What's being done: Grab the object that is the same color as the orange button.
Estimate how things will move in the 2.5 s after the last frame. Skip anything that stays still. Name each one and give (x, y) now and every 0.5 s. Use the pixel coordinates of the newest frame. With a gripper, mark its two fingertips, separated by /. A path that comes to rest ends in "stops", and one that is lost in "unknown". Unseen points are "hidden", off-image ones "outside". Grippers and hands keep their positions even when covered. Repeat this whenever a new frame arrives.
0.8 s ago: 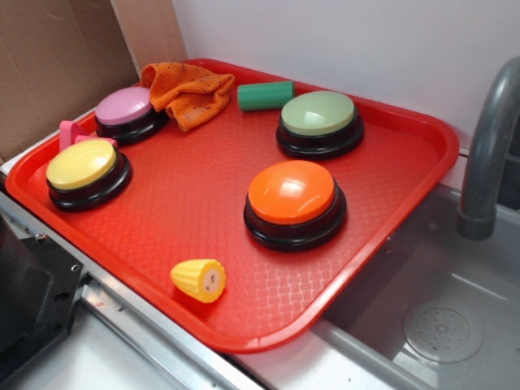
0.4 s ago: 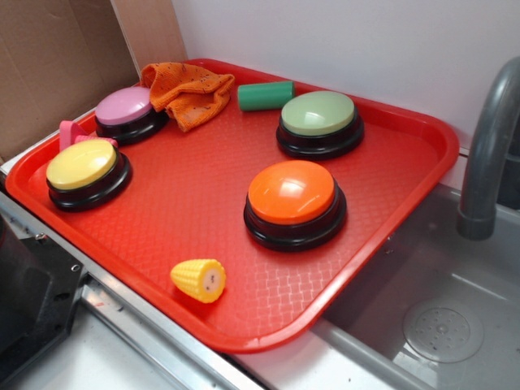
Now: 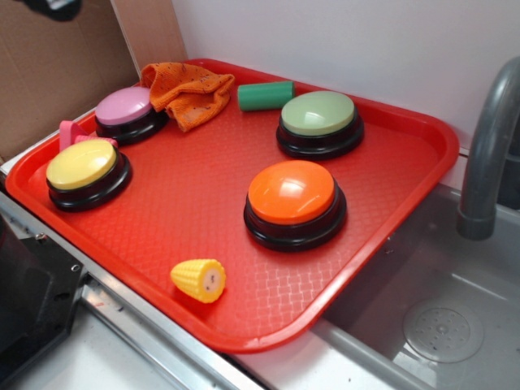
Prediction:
robot's right gripper: (34, 3)/(72, 19) (109, 21)/(147, 46) (132, 46)/(172, 69) (152, 67)/(191, 87) (163, 94)/(190, 106) (162, 97)/(178, 103)

